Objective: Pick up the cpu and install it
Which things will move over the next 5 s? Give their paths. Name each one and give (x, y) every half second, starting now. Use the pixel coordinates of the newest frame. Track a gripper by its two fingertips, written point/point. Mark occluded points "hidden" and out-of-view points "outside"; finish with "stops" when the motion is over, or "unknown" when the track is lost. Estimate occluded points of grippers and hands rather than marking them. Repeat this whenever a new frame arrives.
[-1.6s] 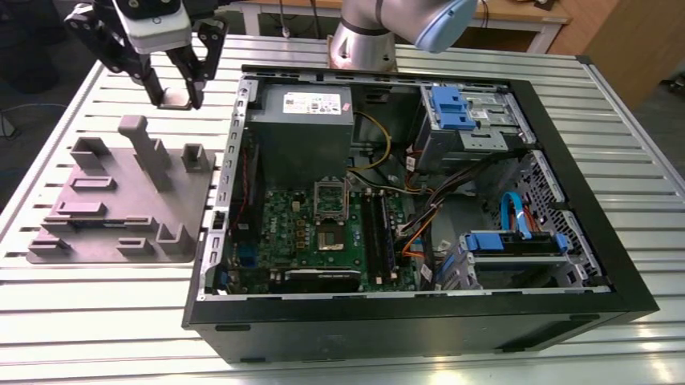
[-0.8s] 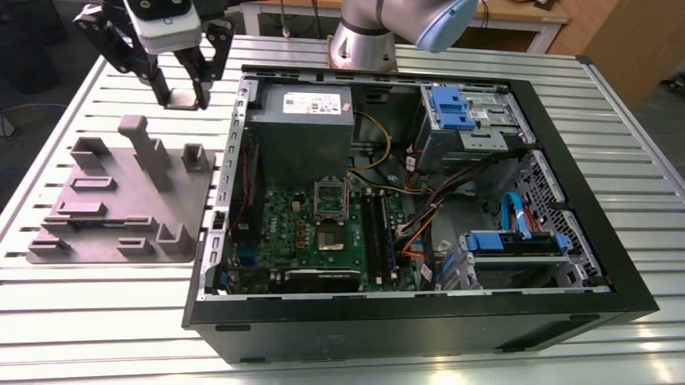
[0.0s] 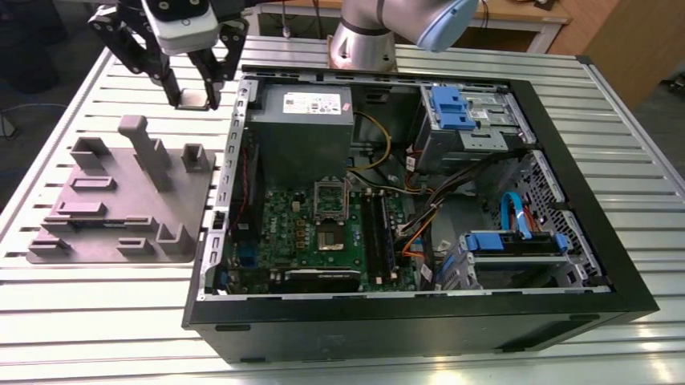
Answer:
silver square CPU: (194, 99) (195, 99) (197, 99) (199, 99) (203, 100) (211, 101) (224, 101) (231, 103) (238, 105) (247, 108) (258, 109)
gripper: (215, 111)/(182, 110) (218, 111)/(185, 110) (218, 111)/(185, 110) (220, 111)/(186, 110) (224, 111)/(191, 110) (231, 111)/(198, 110) (244, 112)/(211, 110) (255, 112)/(222, 111) (258, 117)/(224, 115) (266, 119)/(233, 118) (279, 120)/(246, 119)

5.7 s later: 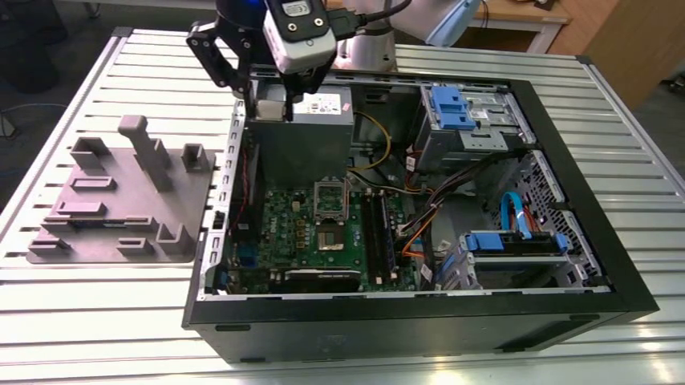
silver square CPU: (270, 111) (276, 112) (284, 112) (296, 116) (308, 120) (320, 124) (328, 126) (337, 129) stops
gripper: (290, 121)/(257, 119) (291, 121)/(258, 120) (302, 122)/(270, 120) (318, 123)/(285, 121) (334, 125)/(302, 124) (337, 133)/(304, 131) (348, 137)/(316, 135) (355, 137)/(323, 136) stops

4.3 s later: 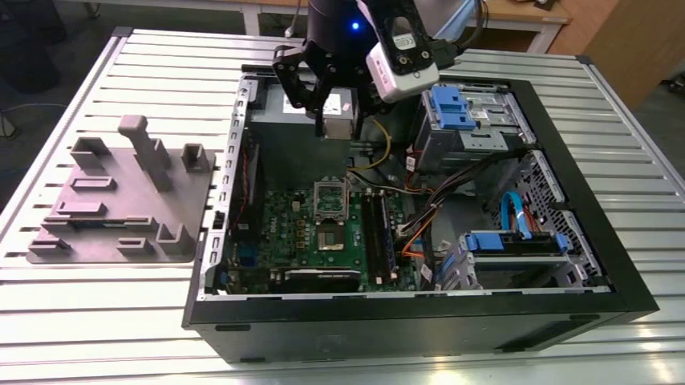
silver square CPU: (338, 129) (338, 132) (337, 134) (337, 135) (337, 135) (337, 135) (338, 145) (338, 156) (339, 162) (339, 167) (338, 172)
gripper: (356, 137)/(323, 136) (356, 138)/(323, 137) (356, 143)/(323, 141) (356, 143)/(323, 142) (356, 143)/(323, 142) (356, 143)/(323, 142) (355, 150)/(324, 149) (356, 165)/(325, 164) (357, 170)/(326, 170) (357, 174)/(326, 175) (356, 179)/(326, 180)

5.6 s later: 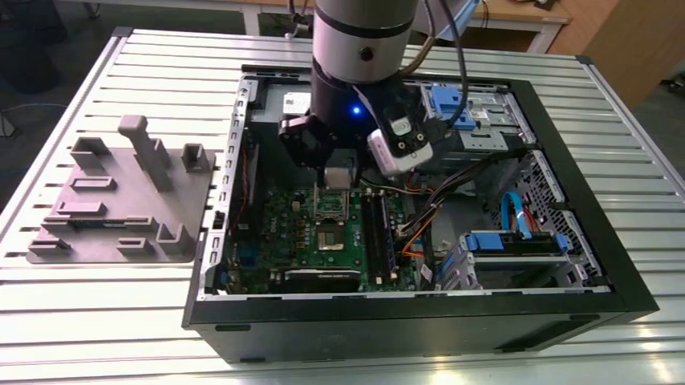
silver square CPU: (337, 179) (336, 183) (336, 186) (336, 188) (336, 194) (336, 199) (335, 204) (335, 209) (335, 212) stops
gripper: (356, 185)/(326, 186) (355, 189)/(326, 190) (354, 193)/(326, 194) (354, 194)/(326, 194) (354, 201)/(326, 202) (354, 206)/(325, 206) (353, 210)/(325, 211) (353, 214)/(325, 215) (352, 218)/(325, 218) (352, 221)/(325, 222) (351, 223)/(325, 224)

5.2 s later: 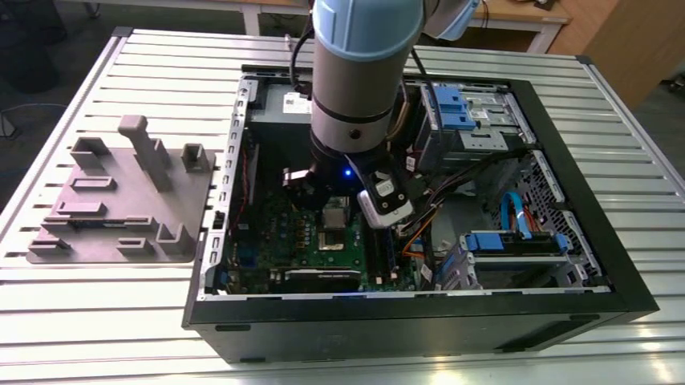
silver square CPU: (334, 218) (333, 220) (333, 223) (333, 226) (332, 230) (332, 233) stops
gripper: (351, 223)/(325, 224) (351, 224)/(325, 225) (351, 227)/(325, 228) (351, 232)/(324, 232) (350, 236)/(324, 237) (349, 239)/(324, 240) stops

